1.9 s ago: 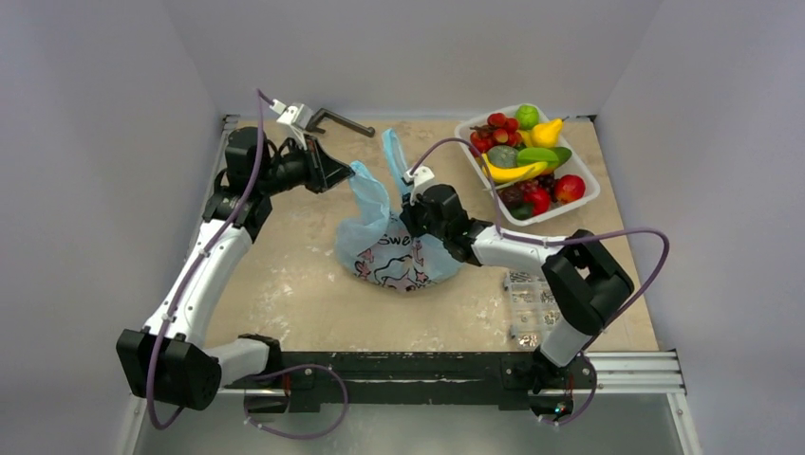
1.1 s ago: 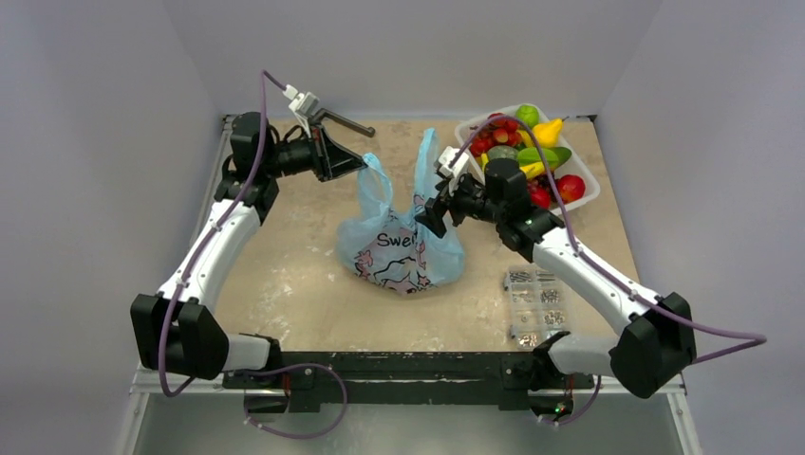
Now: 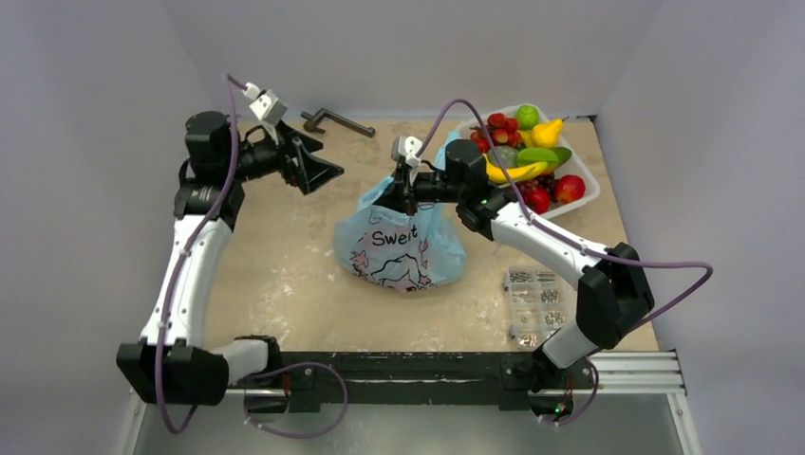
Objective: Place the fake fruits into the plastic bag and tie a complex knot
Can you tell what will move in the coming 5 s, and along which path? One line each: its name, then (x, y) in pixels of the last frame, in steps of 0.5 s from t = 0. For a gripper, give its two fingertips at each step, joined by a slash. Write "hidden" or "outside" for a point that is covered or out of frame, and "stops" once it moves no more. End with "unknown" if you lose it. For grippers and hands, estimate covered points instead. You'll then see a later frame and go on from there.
robot's left gripper: (325, 146)/(344, 169) (356, 195)/(375, 225) (366, 185)/(397, 207) (367, 196)/(384, 206) (382, 218)/(382, 218) (377, 224)/(385, 232) (332, 187)/(357, 215) (358, 198)/(360, 228) (375, 228)/(375, 228) (371, 213)/(371, 213) (368, 216)/(371, 227)
robot's right gripper: (368, 199)/(368, 199) (367, 204)/(367, 204) (367, 196)/(367, 196) (369, 193)/(369, 193) (372, 198)/(372, 198) (384, 198)/(384, 198) (383, 202)/(383, 202) (372, 205)/(372, 205) (369, 218)/(368, 206) (385, 215)/(391, 182) (371, 197)/(371, 197)

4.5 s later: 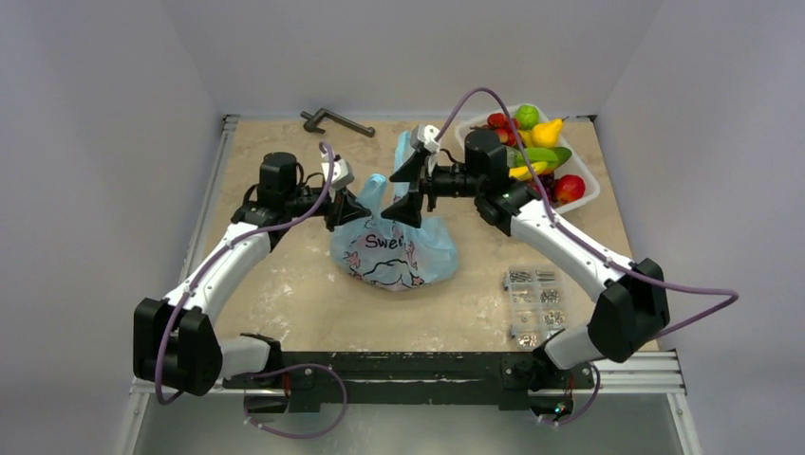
robot's right gripper: (381, 213)/(388, 181) (371, 198)/(371, 198) (372, 201)/(372, 201) (386, 198)/(400, 178) (404, 199)/(433, 193) (394, 191)/(422, 188) (397, 193)/(414, 192) (391, 200)/(391, 200) (387, 225)/(388, 212) (385, 227)/(385, 209) (386, 216)/(386, 216)

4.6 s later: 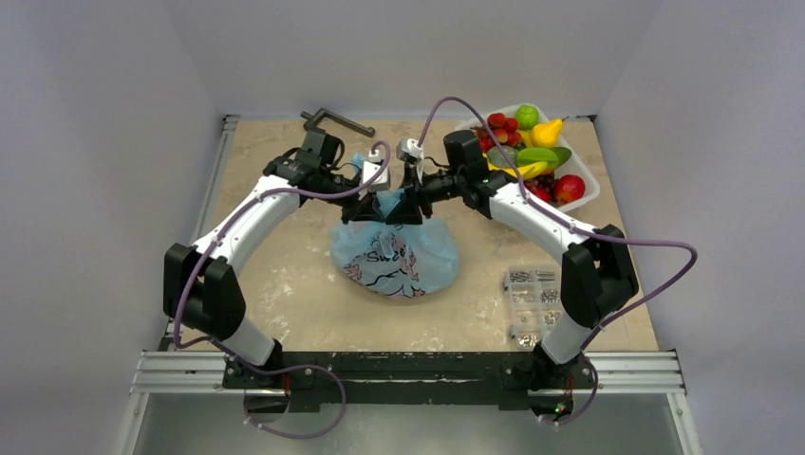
robot's left gripper: (385, 219)/(385, 219) (339, 182)/(346, 202) (351, 141)/(357, 169) (364, 174)/(362, 183) (353, 182)/(353, 202) (352, 168)/(353, 183) (354, 174)/(354, 186) (359, 187)/(359, 187) (398, 252)/(398, 252) (386, 220)/(386, 220) (396, 220)/(396, 220)
robot's right gripper: (385, 221)/(385, 213) (386, 215)/(386, 215) (389, 220)/(389, 220) (387, 222)/(387, 222) (387, 218)/(387, 218) (389, 220)/(389, 220) (389, 222)/(389, 222) (388, 214)/(388, 214) (390, 208)/(390, 208) (396, 211)/(396, 211) (402, 192)/(411, 181)

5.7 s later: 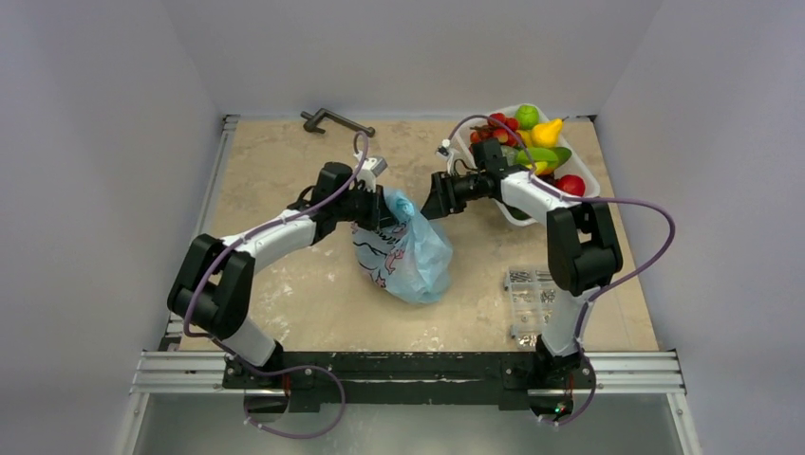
light blue printed plastic bag: (404, 249) (383, 251) stops
robot's left gripper: (398, 222)/(398, 222) (409, 221)/(409, 221) (411, 236)/(411, 236) (411, 238)/(411, 238) (412, 240)/(412, 240) (414, 241)/(414, 241) (414, 241)/(414, 241) (411, 242)/(412, 242) (409, 241)/(409, 241) (411, 236)/(411, 236) (408, 234)/(408, 234)
robot's right gripper: (417, 219)/(425, 216) (385, 235)/(390, 230) (397, 233)/(401, 225) (420, 229)/(421, 229) (399, 221)/(401, 220) (415, 230)/(417, 227) (409, 235)/(411, 232) (408, 233)/(408, 233) (409, 238)/(410, 236) (412, 244)/(414, 239) (412, 236)/(412, 236)

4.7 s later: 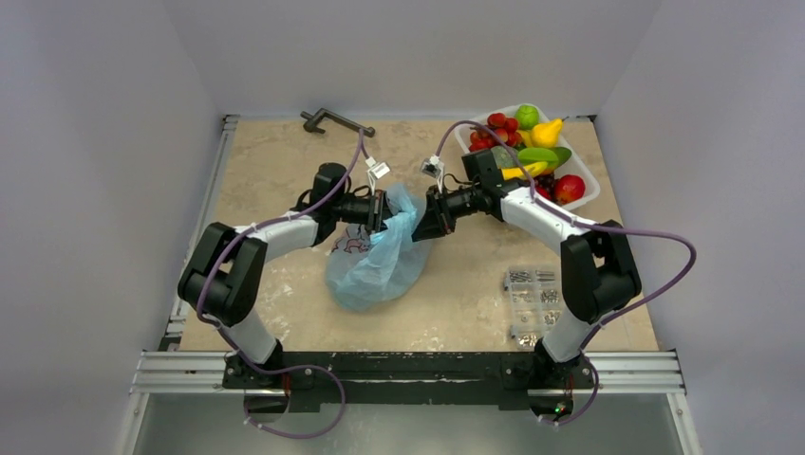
light blue printed plastic bag: (380, 253) (380, 252) (379, 248) (378, 251) (378, 247) (383, 241) (384, 244) (381, 244) (381, 239) (378, 230) (377, 226)
robot's left gripper: (411, 236)/(411, 236) (370, 211)/(376, 214) (347, 218)/(355, 235) (365, 220)/(372, 236) (349, 221)/(349, 221) (321, 229)/(321, 229) (320, 217)/(329, 223) (319, 213)/(329, 230) (332, 225)/(332, 225) (312, 203)/(312, 203) (317, 214)/(317, 214)
robot's right gripper: (411, 238)/(412, 237) (414, 236)/(414, 236) (406, 227)/(406, 227) (401, 229)/(401, 229) (417, 223)/(417, 223) (447, 231)/(447, 231) (446, 231)/(453, 212) (442, 244)/(446, 222) (435, 225)/(435, 225) (448, 200)/(448, 200) (452, 209)/(452, 209)

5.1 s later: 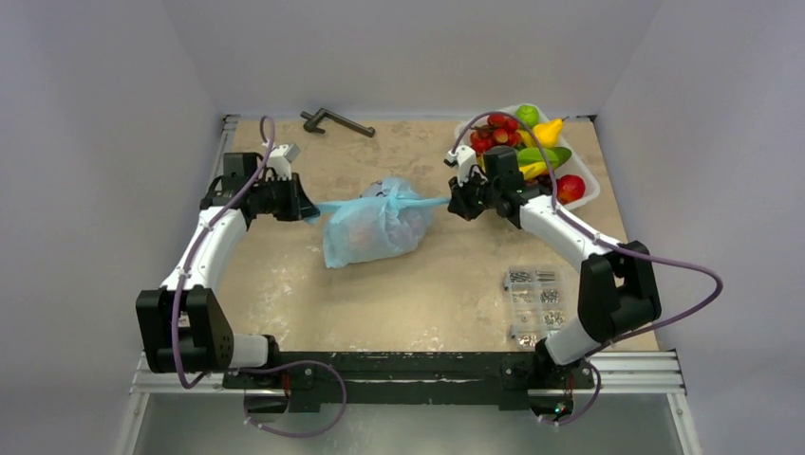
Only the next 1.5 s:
robot's left gripper: (317, 212)/(317, 212) (321, 236)/(321, 236) (314, 187)/(314, 187) (320, 220)/(320, 220)
robot's right gripper: (451, 208)/(451, 208) (453, 228)/(453, 228) (452, 171)/(452, 171) (450, 209)/(450, 209)

